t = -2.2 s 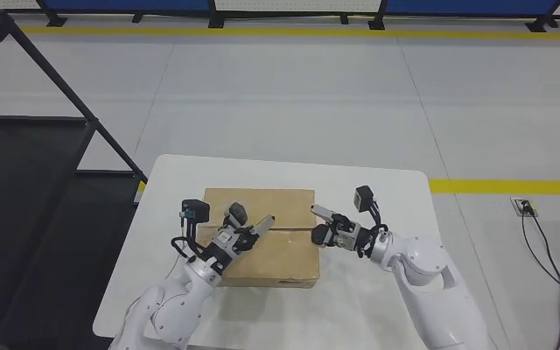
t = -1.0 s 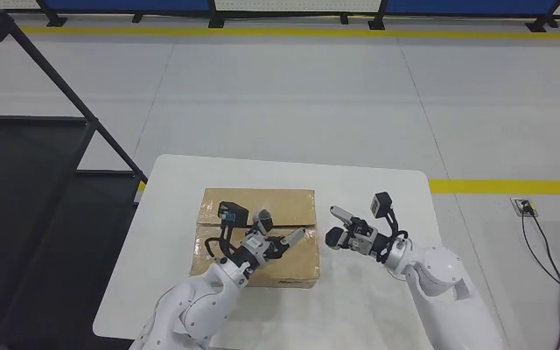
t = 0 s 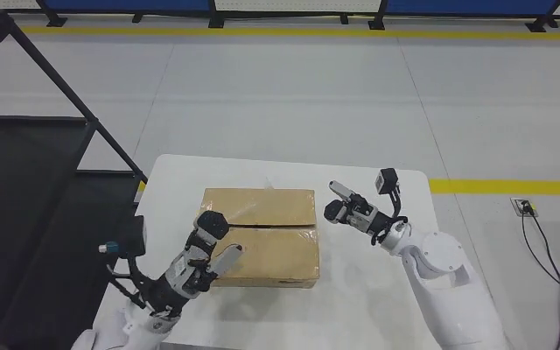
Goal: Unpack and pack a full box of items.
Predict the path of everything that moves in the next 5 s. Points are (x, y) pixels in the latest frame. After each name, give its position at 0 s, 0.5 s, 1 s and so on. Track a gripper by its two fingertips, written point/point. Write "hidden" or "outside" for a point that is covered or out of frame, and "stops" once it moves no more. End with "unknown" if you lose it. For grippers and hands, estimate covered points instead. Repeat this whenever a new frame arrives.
robot's left gripper: (218, 213)/(240, 250) (75, 233)/(79, 235) (93, 245)/(90, 251) (95, 252)/(89, 260) (88, 250)/(78, 255) (89, 247)/(78, 250) (103, 239)/(96, 243) (148, 226)/(146, 220) (160, 222)/(164, 217) (189, 222)/(177, 203) (204, 218)/(203, 196)
robot's right gripper: (332, 182)/(328, 208) (298, 173)/(308, 200) (258, 174)/(292, 197) (244, 175)/(286, 190) (252, 177)/(278, 184) (261, 177)/(264, 178) (261, 180)/(264, 181) (268, 194)/(274, 195) (267, 198)/(269, 199) (265, 203)/(265, 203) (266, 197)/(266, 197)

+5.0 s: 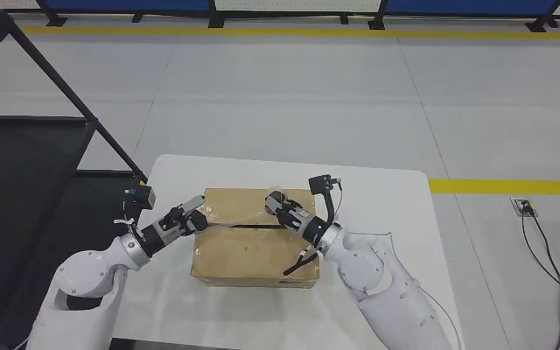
clear packing tape strip: (242, 217) (242, 215) (243, 213) (244, 212) (245, 212) (246, 213) (247, 215) (249, 217) (250, 220) (251, 222) (252, 224)
robot's left gripper: (204, 218)/(203, 196) (204, 217)/(204, 194) (205, 218)/(204, 195) (208, 221)/(207, 199) (208, 222)/(206, 200) (208, 222)/(206, 201) (209, 223)/(207, 202) (208, 225)/(206, 205) (205, 225)/(201, 205) (203, 225)/(195, 204) (210, 220)/(205, 197)
robot's right gripper: (266, 197)/(266, 197) (258, 198)/(271, 195) (259, 198)/(289, 191) (272, 180)/(303, 181) (263, 187)/(306, 192) (285, 184)/(287, 184) (289, 187)/(289, 187) (292, 202)/(293, 202) (295, 205)/(295, 205) (298, 205)/(299, 205) (300, 209)/(300, 209)

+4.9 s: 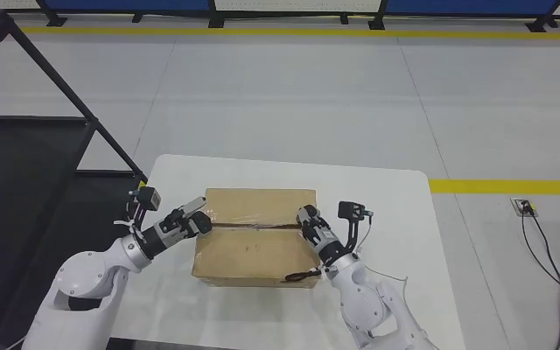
robot's left gripper: (209, 220)/(203, 198) (213, 221)/(211, 198) (213, 222)/(211, 200) (213, 225)/(209, 203) (201, 223)/(190, 201) (187, 222)/(172, 199) (189, 222)/(175, 199) (191, 221)/(177, 199) (186, 221)/(170, 198) (178, 224)/(158, 202) (173, 227)/(150, 207)
robot's right gripper: (300, 207)/(300, 207) (300, 211)/(301, 211) (295, 207)/(313, 210) (262, 204)/(294, 206) (213, 204)/(247, 208) (210, 206)/(247, 215) (240, 197)/(271, 216) (268, 193)/(294, 217) (252, 204)/(279, 224) (226, 209)/(255, 227) (201, 211)/(233, 226)

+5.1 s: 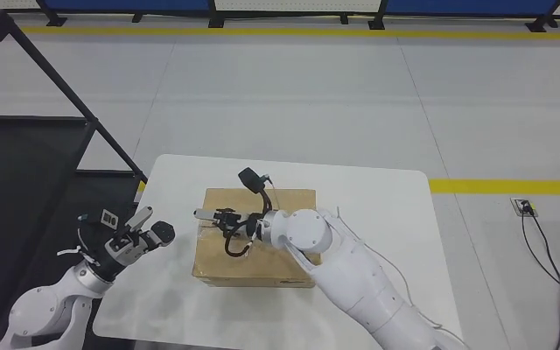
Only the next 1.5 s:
robot's right gripper: (196, 212)/(228, 226) (175, 223)/(211, 232) (216, 209)/(247, 223) (268, 199)/(291, 222)

